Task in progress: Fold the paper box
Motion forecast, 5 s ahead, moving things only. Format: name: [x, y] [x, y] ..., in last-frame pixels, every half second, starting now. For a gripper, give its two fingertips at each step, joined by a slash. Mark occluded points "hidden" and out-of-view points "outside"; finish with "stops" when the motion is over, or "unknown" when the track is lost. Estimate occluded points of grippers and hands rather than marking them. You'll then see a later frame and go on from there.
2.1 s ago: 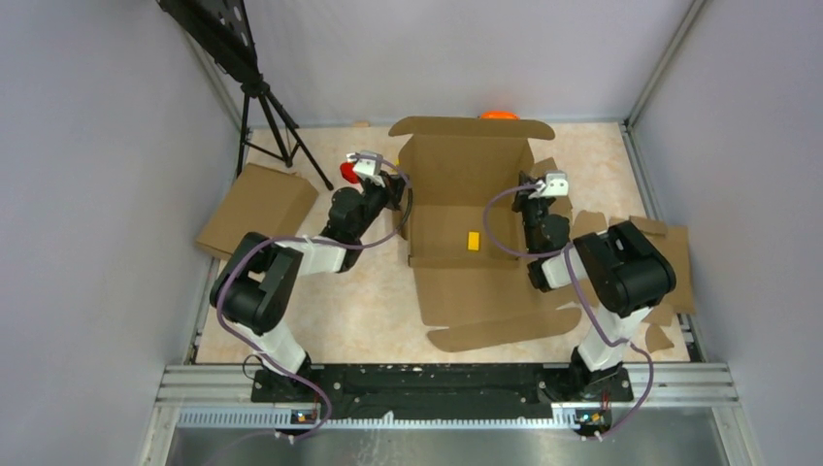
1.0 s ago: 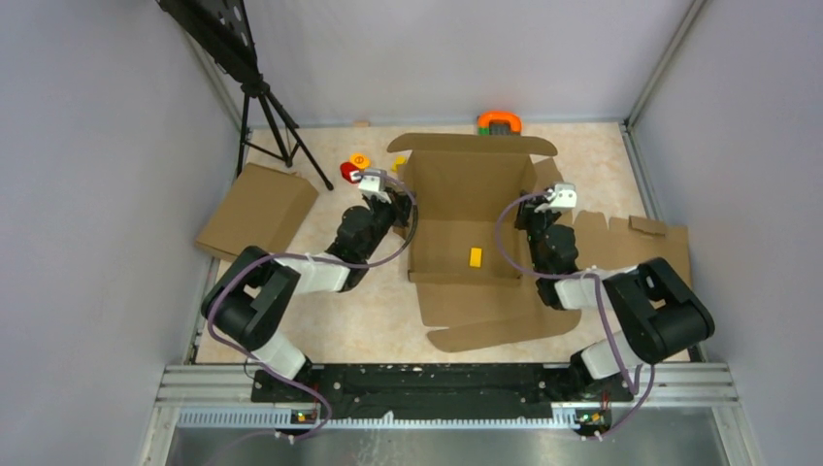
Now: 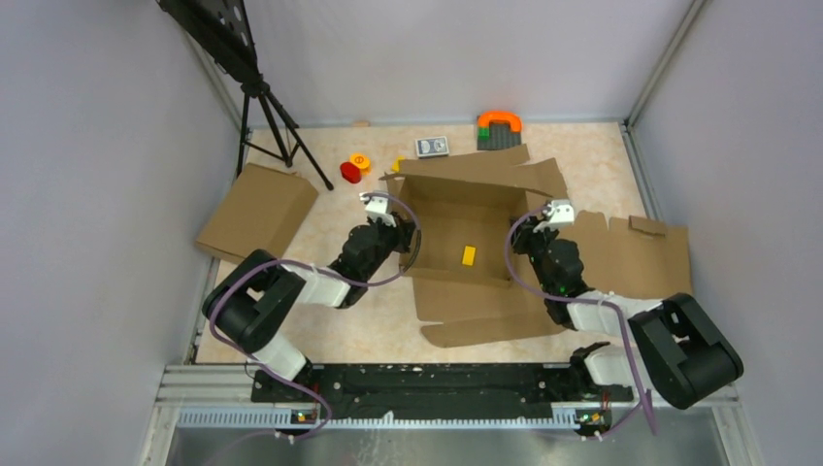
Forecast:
robot's left gripper: [415, 221]/[415, 221] [413, 226]/[413, 226] [395, 236]/[405, 238] [374, 233]/[397, 240] [400, 171]/[424, 188] [436, 193]/[449, 209] [445, 208]/[449, 214] [449, 228]/[454, 236] [456, 248]/[461, 258] [458, 268]/[465, 278] [457, 268]/[464, 280]
robot's right gripper: [513, 216]/[517, 216] [514, 218]/[515, 218] [514, 219]/[514, 219] [513, 219]/[513, 219] [513, 219]/[513, 219] [512, 220]/[512, 220] [497, 222]/[526, 219] [501, 244]/[530, 236] [501, 248]/[527, 234] [512, 229]/[544, 230] [508, 232]/[540, 236]

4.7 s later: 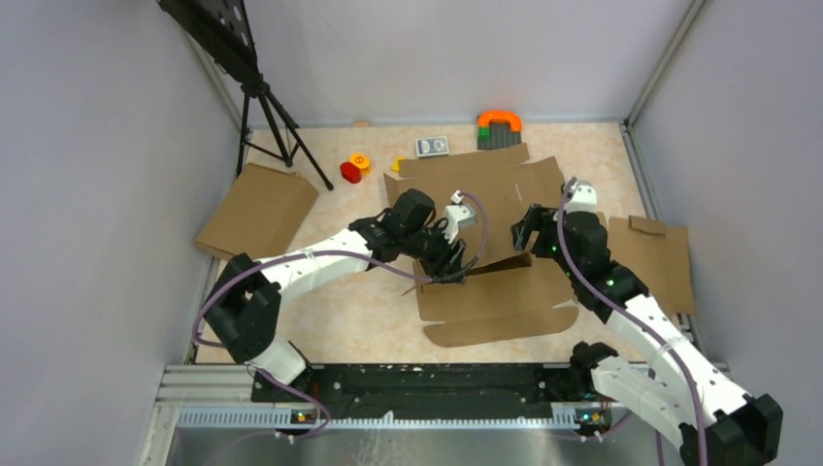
brown cardboard box with lid: [471, 242] [470, 243] [469, 245] [468, 247] [468, 251] [468, 251] [468, 251] [468, 251] [465, 251] [458, 251] [452, 251]
robot's left gripper: [457, 268]/[464, 280] [457, 265]/[465, 277] [454, 268]/[462, 280] [454, 274]/[463, 286] [449, 274]/[464, 291] [437, 271]/[442, 276] [413, 265]/[424, 273] [386, 273]/[386, 273] [402, 253]/[402, 253] [396, 256]/[396, 256] [399, 231]/[399, 231]
robot's right gripper: [515, 226]/[544, 229] [512, 232]/[534, 236] [505, 237]/[522, 242] [511, 249]/[526, 253] [513, 253]/[533, 258] [513, 253]/[528, 256] [516, 245]/[538, 249] [539, 243]/[539, 243] [530, 239]/[530, 239] [508, 240]/[508, 240] [510, 266]/[510, 266]

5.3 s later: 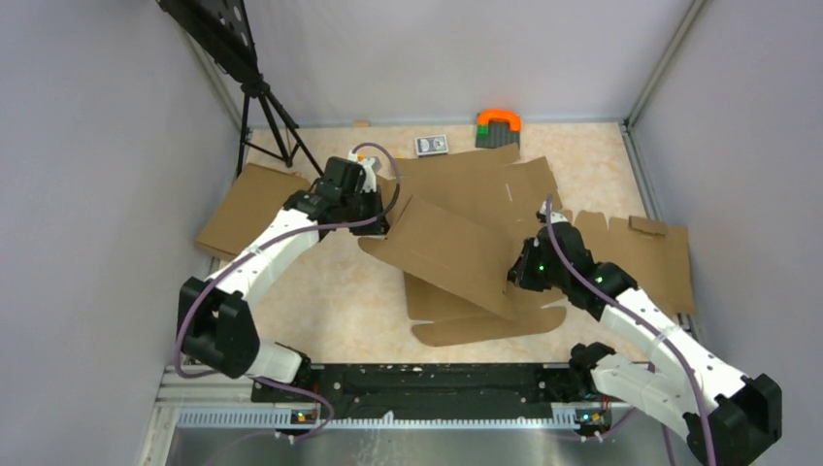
brown cardboard box with lid: [450, 254] [445, 245] [445, 232] [444, 236] [441, 242] [434, 230] [426, 233] [422, 257] [422, 264] stops
robot's left gripper: [391, 232]/[392, 232] [387, 233]/[388, 232] [388, 227]/[389, 226] [392, 227]/[393, 226] [381, 264]/[384, 260] [370, 265]/[380, 252] [354, 258]/[367, 246] [337, 276]/[356, 262] [325, 257]/[347, 246] [363, 277]/[378, 274] [395, 321]/[404, 320]
robot's right gripper: [506, 274]/[506, 274] [501, 261]/[502, 261] [504, 237]/[515, 242] [512, 226]/[523, 228] [499, 232]/[507, 241] [492, 218]/[501, 232] [485, 225]/[494, 238] [488, 245]/[505, 257] [504, 240]/[529, 248] [476, 197]/[492, 201] [436, 199]/[447, 198]

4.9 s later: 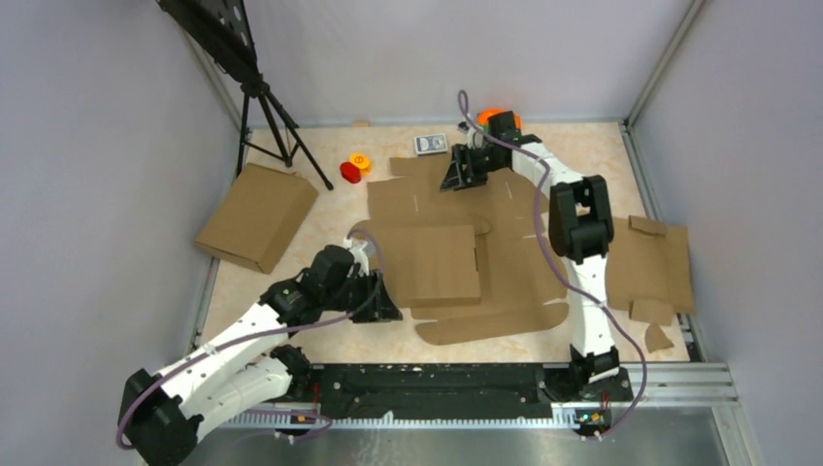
brown cardboard box with lid: [422, 264] [420, 269] [415, 272] [415, 268] [415, 268] [415, 268] [415, 268] [412, 273] [409, 264] [405, 249] [401, 253]
robot's left gripper: [392, 317]/[401, 316] [406, 315]/[414, 314] [405, 322]/[413, 321] [398, 306]/[408, 306] [398, 297]/[409, 297] [399, 325]/[406, 325] [401, 339]/[401, 339] [400, 332]/[400, 332] [399, 329]/[399, 329] [408, 313]/[408, 313] [405, 307]/[405, 307]
robot's right gripper: [440, 191]/[452, 190] [436, 222]/[443, 222] [440, 226]/[440, 226] [446, 207]/[446, 207] [456, 209]/[464, 207] [448, 206]/[458, 205] [447, 224]/[454, 223] [448, 233]/[449, 233] [449, 225]/[449, 225] [452, 204]/[452, 204] [447, 213]/[447, 213]

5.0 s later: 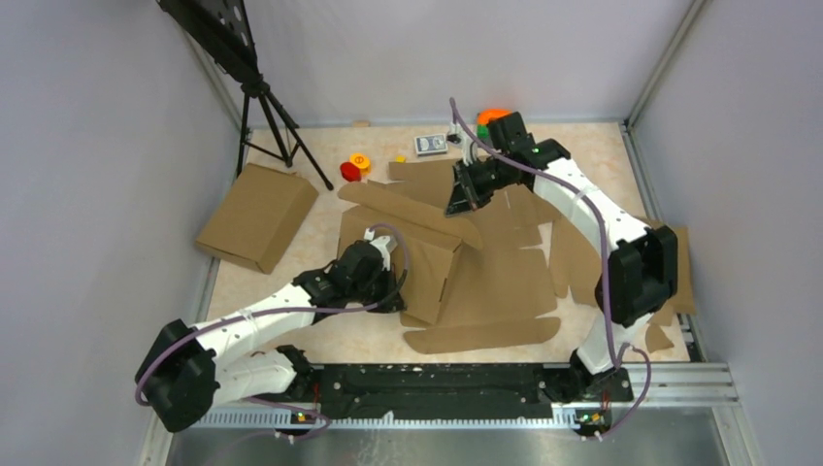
brown cardboard box with lid: [401, 254] [399, 256] [390, 261] [390, 260] [390, 260] [390, 260] [389, 261] [387, 262] [384, 265] [382, 270] [381, 274]
robot's left gripper: [405, 306]/[405, 306] [407, 294]/[407, 294] [388, 298]/[392, 298] [361, 279]/[377, 279] [306, 210]/[340, 206] [319, 182]/[350, 195] [336, 180]/[359, 191] [327, 193]/[354, 201] [328, 189]/[353, 194] [333, 204]/[348, 204] [328, 216]/[346, 216]
robot's right gripper: [446, 214]/[446, 214] [441, 227]/[441, 227] [431, 241]/[431, 241] [433, 238]/[433, 238] [433, 238]/[433, 238] [432, 240]/[432, 240] [431, 240]/[431, 240] [429, 241]/[429, 241] [425, 245]/[425, 245] [427, 244]/[427, 244] [417, 265]/[432, 245]

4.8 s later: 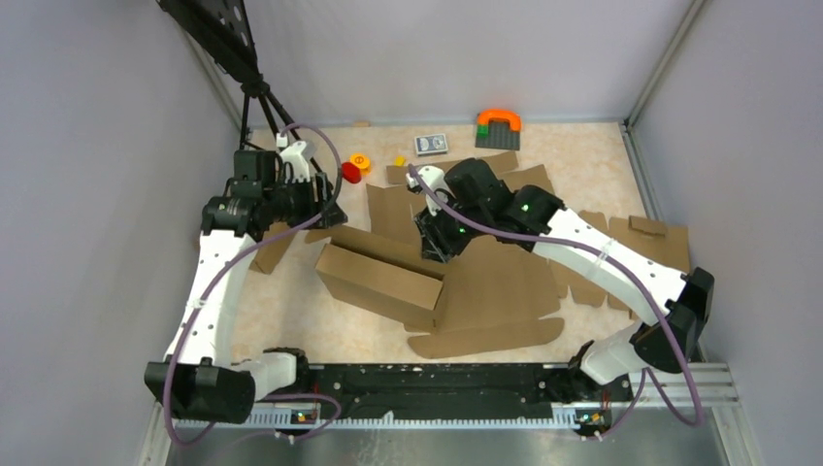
brown cardboard box with lid: [381, 274] [381, 274] [381, 274] [381, 274] [381, 274] [381, 274] [382, 275] [430, 255] [440, 258] stops
robot's left gripper: [327, 218]/[345, 217] [329, 218]/[347, 217] [331, 217]/[349, 217] [332, 217]/[350, 217] [332, 216]/[351, 217] [332, 216]/[351, 217] [322, 214]/[347, 214] [317, 187]/[347, 188] [350, 185]/[369, 192] [369, 195]/[385, 209] [384, 204]/[389, 208]
robot's right gripper: [422, 255]/[431, 244] [411, 281]/[428, 248] [394, 260]/[415, 225] [382, 278]/[399, 243] [386, 291]/[402, 254] [393, 299]/[408, 262] [399, 288]/[407, 264] [443, 271]/[453, 247] [457, 274]/[470, 253] stops

